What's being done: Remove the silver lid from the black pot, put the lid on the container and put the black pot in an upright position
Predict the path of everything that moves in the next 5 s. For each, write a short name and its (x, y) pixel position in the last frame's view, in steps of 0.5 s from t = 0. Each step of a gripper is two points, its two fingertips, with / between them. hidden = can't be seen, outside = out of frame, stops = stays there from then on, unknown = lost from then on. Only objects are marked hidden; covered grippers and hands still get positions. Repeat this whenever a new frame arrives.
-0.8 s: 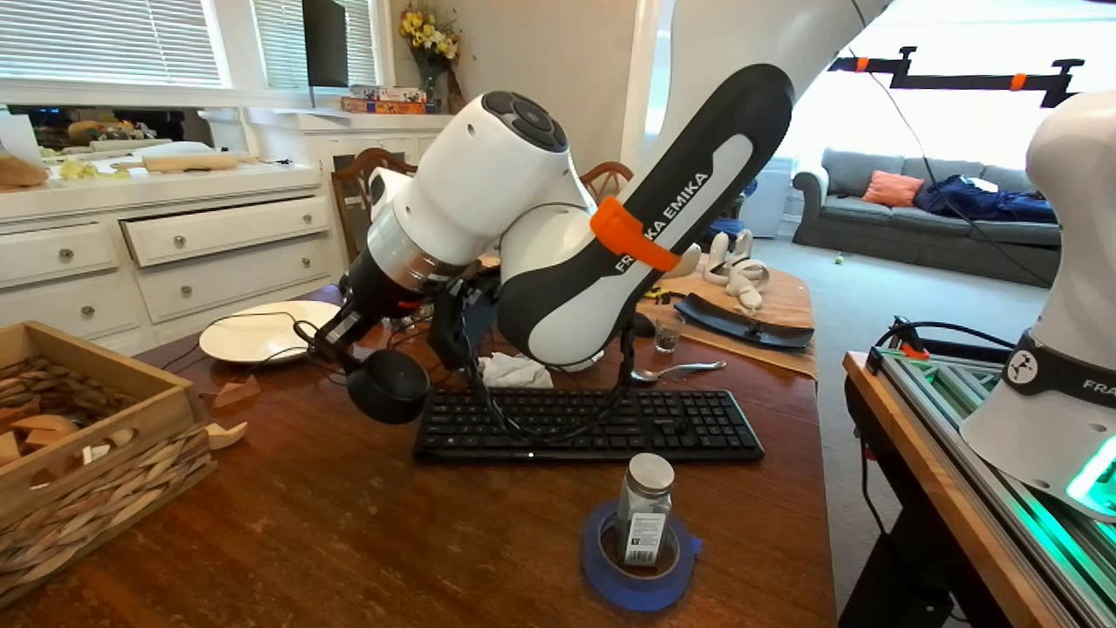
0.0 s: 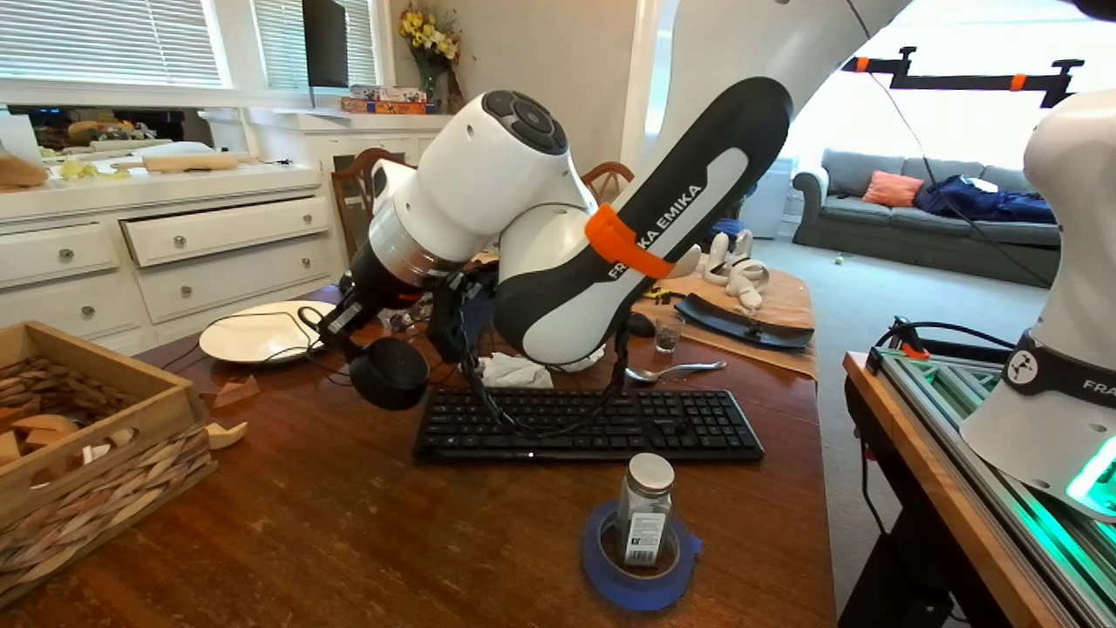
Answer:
black measuring cup with handle: (378, 366) (378, 361) (378, 359) (383, 343) (414, 335) (453, 339) (484, 343) (509, 327) (521, 324) (526, 334) (531, 348)
gripper: (339, 332)/(328, 343) (339, 334)/(327, 345) (340, 326)/(328, 337) (343, 316)/(331, 326) (374, 277)/(363, 286) (429, 310)/(420, 319) (458, 316)/(450, 326) (477, 302)/(471, 314) (485, 307)/(483, 321) (488, 312)/(489, 326) (498, 297)/(501, 310)

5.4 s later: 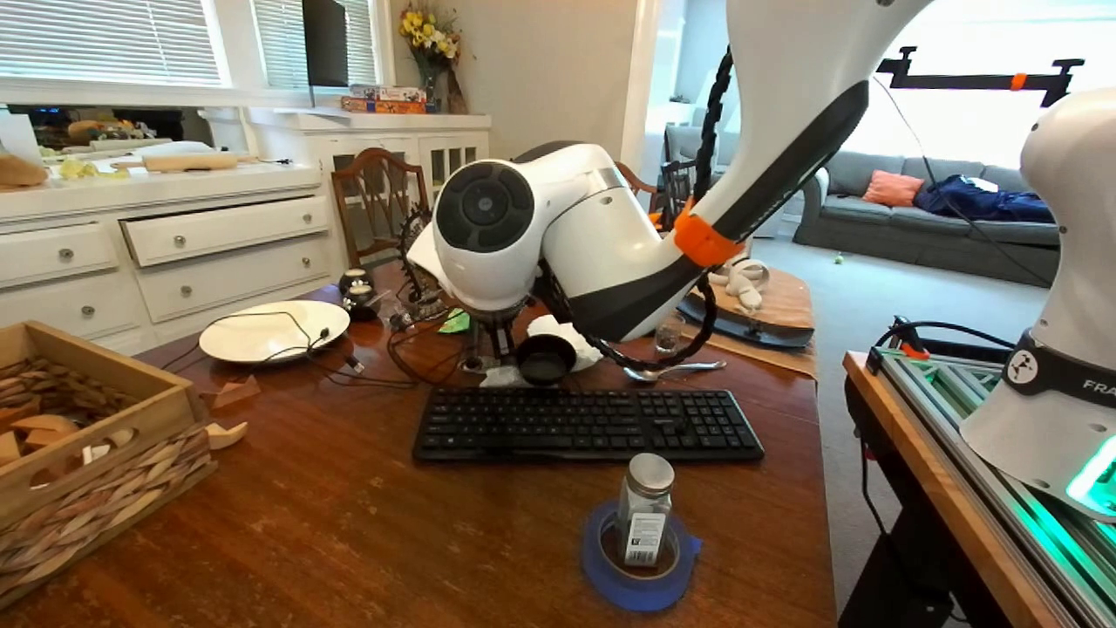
black measuring cup with handle: (535, 359) (529, 363) (528, 363) (528, 363) (528, 363) (523, 363) (519, 363) (506, 360) (478, 390) (451, 441) (434, 488)
gripper: (491, 306)/(498, 336) (485, 311)/(493, 367) (500, 321)/(495, 366) (527, 307)/(518, 345) (536, 325)/(528, 359) (539, 344)/(536, 355) (536, 340)/(533, 349) (525, 340)/(525, 341) (497, 348)/(496, 349) (475, 419)/(474, 420) (455, 455)/(455, 457)

